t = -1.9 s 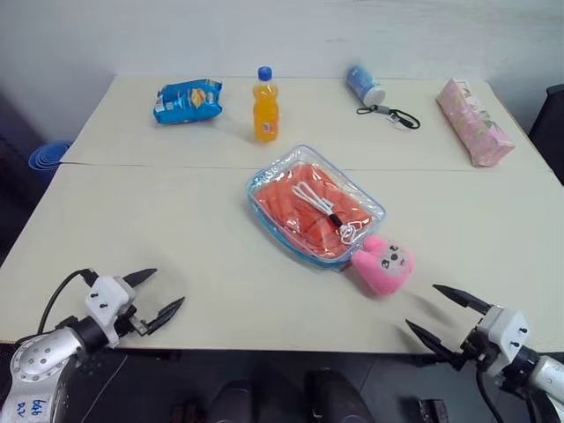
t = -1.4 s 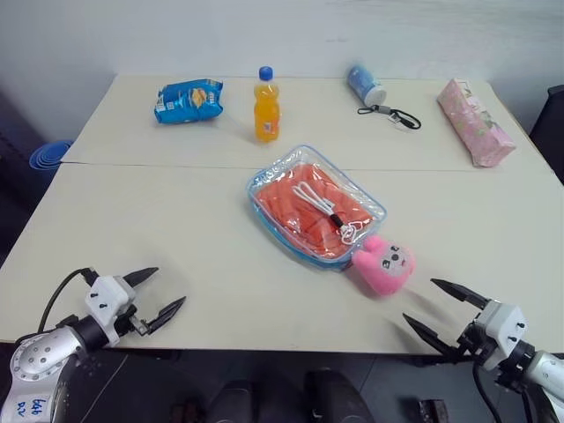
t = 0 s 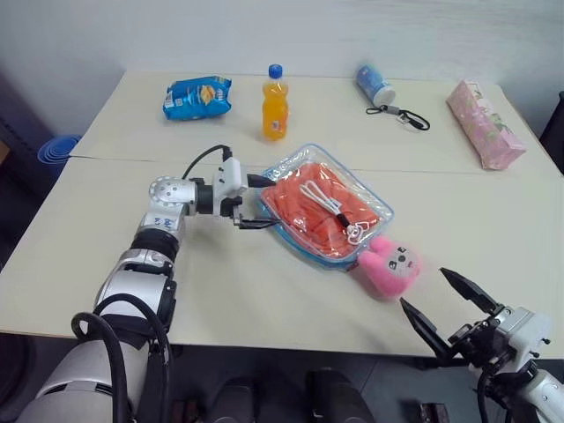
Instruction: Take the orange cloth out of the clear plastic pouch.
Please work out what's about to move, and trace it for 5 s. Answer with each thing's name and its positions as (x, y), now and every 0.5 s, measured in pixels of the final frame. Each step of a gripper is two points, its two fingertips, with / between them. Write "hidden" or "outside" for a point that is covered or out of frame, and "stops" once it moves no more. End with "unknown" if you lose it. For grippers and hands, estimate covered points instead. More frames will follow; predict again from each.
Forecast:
white cord lanyard: (331, 210) (333, 210) (336, 210) (175, 183) (107, 236) (119, 241) (111, 243) (104, 245) (108, 244) (113, 242) (113, 242)
clear plastic pouch with blue trim: (323, 208) (326, 207) (327, 208) (309, 205) (323, 208) (330, 209) (327, 206) (324, 203) (322, 203) (319, 200) (315, 199)
orange cloth: (321, 210) (323, 209) (324, 210) (308, 207) (320, 210) (327, 211) (324, 208) (322, 204) (320, 204) (318, 202) (315, 201)
pink plush keychain: (389, 267) (391, 267) (392, 268) (379, 263) (389, 267) (395, 269) (391, 267) (388, 265) (390, 260) (391, 252) (390, 248)
left gripper: (277, 183)/(282, 221) (333, 196)/(332, 223) (330, 202)/(327, 207) (186, 173)/(185, 177) (97, 212)/(123, 219) (199, 170)/(212, 211) (243, 190)/(249, 214) (286, 210)/(285, 217) (288, 219)/(288, 224) (296, 225)/(298, 231) (296, 231)/(300, 237)
right gripper: (440, 268)/(400, 298) (444, 277)/(402, 306) (441, 259)/(396, 287) (388, 224)/(352, 269) (364, 232)/(340, 280) (417, 264)/(389, 306) (426, 268)/(392, 308) (434, 272)/(395, 310) (434, 268)/(396, 306) (433, 263)/(396, 301) (432, 262)/(397, 301)

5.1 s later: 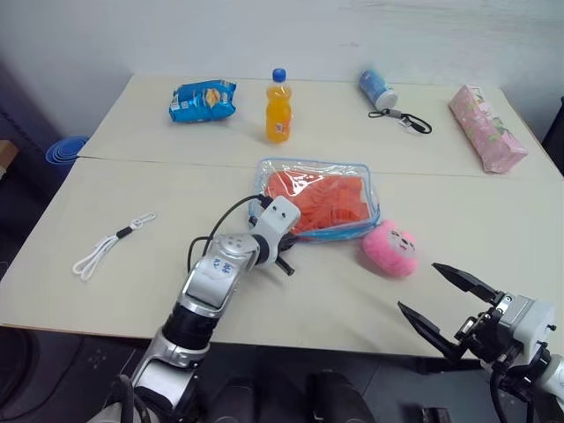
white cord lanyard: (112, 242) (112, 242) (112, 242) (106, 245) (107, 244) (105, 245) (106, 245) (107, 244) (100, 249) stops
clear plastic pouch with blue trim: (315, 200) (318, 211) (316, 223) (312, 224) (313, 225) (309, 225) (311, 226) (311, 228) (304, 228) stops
orange cloth: (315, 202) (318, 213) (317, 225) (311, 225) (313, 226) (310, 226) (311, 228) (310, 230) (304, 230) stops
pink plush keychain: (389, 249) (398, 255) (406, 260) (402, 260) (406, 263) (418, 265) (385, 288) (351, 306) (331, 311) stops
left gripper: (294, 233)/(298, 238) (294, 246)/(297, 250) (296, 260)/(300, 264) (275, 242)/(283, 268) (248, 236)/(246, 281) (245, 249)/(246, 292) (246, 254)/(247, 293) (248, 257)/(249, 295) (247, 252)/(245, 297) (257, 270)/(248, 322) (287, 282)/(278, 332)
right gripper: (432, 263)/(397, 301) (432, 266)/(397, 303) (429, 273)/(397, 311) (434, 270)/(405, 304) (412, 250)/(389, 278) (425, 259)/(416, 273) (404, 276)/(397, 303) (384, 288)/(384, 331) (409, 240)/(405, 286) (366, 238)/(368, 263) (363, 251)/(364, 255)

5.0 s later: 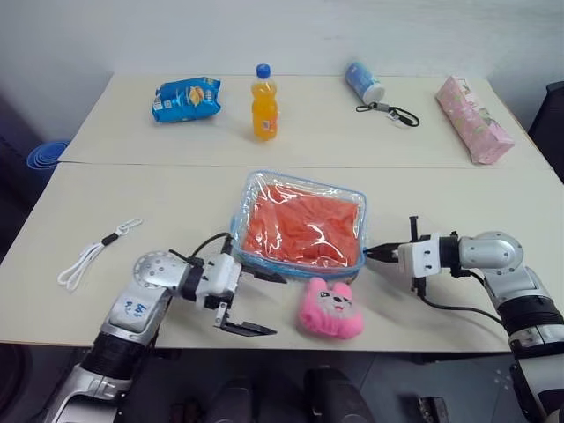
white cord lanyard: (98, 250) (98, 250) (98, 250) (98, 250) (98, 250) (105, 245) (108, 243) (109, 242) (109, 242) (104, 243) (104, 243)
clear plastic pouch with blue trim: (300, 226) (311, 227) (316, 227) (324, 219) (323, 217) (323, 218) (328, 219) stops
orange cloth: (301, 227) (312, 228) (317, 230) (324, 219) stops
pink plush keychain: (330, 310) (335, 315) (318, 308) (249, 278) (187, 234) (201, 251) (206, 248) (208, 249) (210, 248) (214, 247) (214, 246)
left gripper: (287, 282)/(278, 332) (336, 293)/(326, 344) (310, 298)/(306, 308) (240, 269)/(245, 278) (175, 226)/(180, 234) (182, 224)/(187, 255) (228, 224)/(226, 249) (280, 230)/(274, 244) (279, 216)/(279, 219) (291, 226)/(291, 230) (294, 229)/(294, 231)
right gripper: (363, 251)/(364, 255) (375, 250)/(376, 254) (379, 253)/(380, 256) (385, 250)/(386, 254) (386, 249)/(387, 251) (405, 260)/(401, 289) (408, 270)/(395, 310) (404, 270)/(382, 313) (390, 272)/(369, 315) (333, 235)/(311, 271) (327, 233)/(313, 260)

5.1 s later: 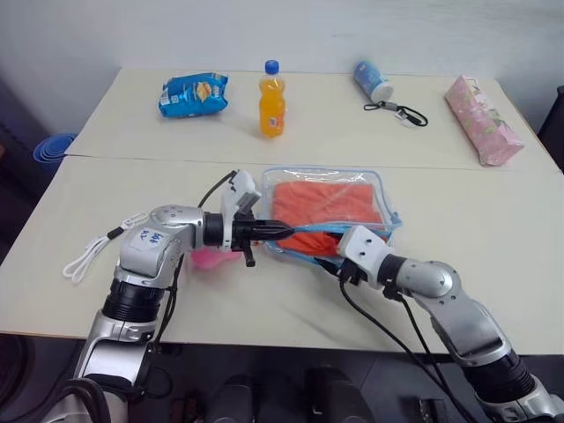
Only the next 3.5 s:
clear plastic pouch with blue trim: (329, 217) (327, 216) (327, 216) (337, 217) (335, 219) (312, 213) (309, 212) (305, 209)
orange cloth: (325, 219) (323, 218) (321, 214) (327, 262) (362, 283) (472, 233) (455, 258) (454, 257)
left gripper: (294, 229)/(294, 232) (296, 229)/(296, 232) (298, 229)/(298, 232) (295, 225)/(295, 228) (287, 221)/(287, 223) (269, 221)/(269, 223) (260, 228)/(261, 235) (211, 233)/(219, 262)
right gripper: (326, 233)/(314, 258) (324, 237)/(318, 251) (321, 238)/(319, 244) (332, 260)/(326, 271) (395, 273)/(390, 286) (495, 214)/(492, 220) (462, 271)/(454, 284) (483, 258)/(463, 299)

